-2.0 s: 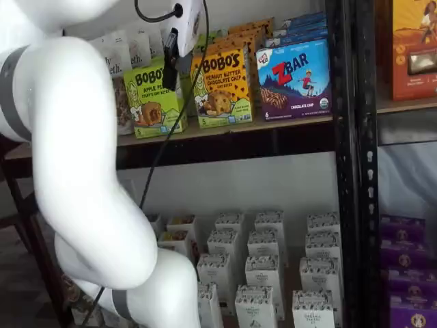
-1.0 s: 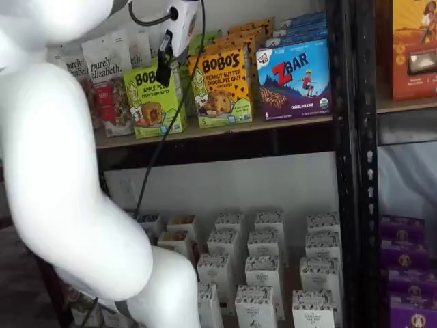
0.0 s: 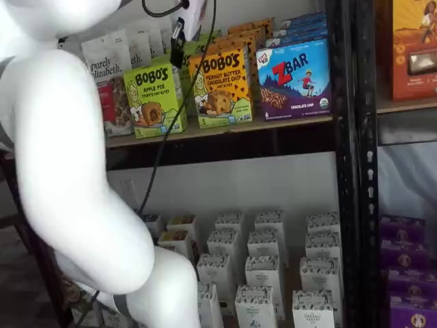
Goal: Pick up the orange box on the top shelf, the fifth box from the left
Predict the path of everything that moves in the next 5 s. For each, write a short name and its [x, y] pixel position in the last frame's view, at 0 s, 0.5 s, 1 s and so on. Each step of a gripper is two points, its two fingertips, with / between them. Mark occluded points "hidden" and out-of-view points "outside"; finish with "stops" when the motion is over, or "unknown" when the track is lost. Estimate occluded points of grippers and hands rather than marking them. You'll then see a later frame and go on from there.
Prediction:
gripper: [178, 64]/[193, 39] [181, 60]/[195, 34] [192, 58]/[205, 32] [206, 63]/[217, 39] [209, 63]/[220, 37] [218, 65]/[227, 39] [222, 67]/[231, 44] [224, 69]/[232, 48] [226, 74]/[234, 53] [228, 77]/[236, 57] [229, 79]/[236, 60]

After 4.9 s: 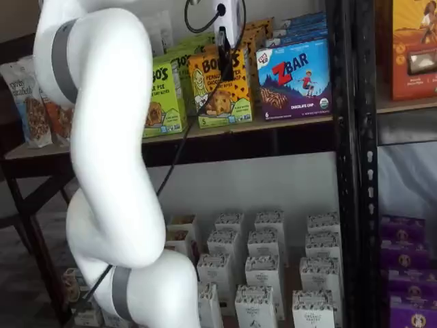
gripper: [229, 78]/[236, 59] [228, 80]/[235, 62] [227, 81]/[235, 63] [227, 81]/[234, 64] [227, 80]/[232, 67] [226, 80]/[231, 67] [226, 81]/[231, 67] [226, 80]/[232, 67] [227, 80]/[231, 70] stops

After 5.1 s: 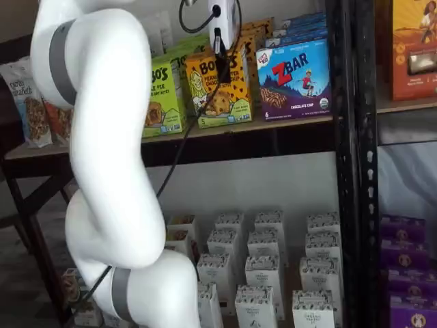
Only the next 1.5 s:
orange Bobo's peanut butter box: [220, 87] [213, 88] [207, 96] [203, 108]
gripper: [226, 78]/[230, 70] [220, 78]/[223, 71] [213, 85]/[217, 78] [209, 98]/[214, 90]

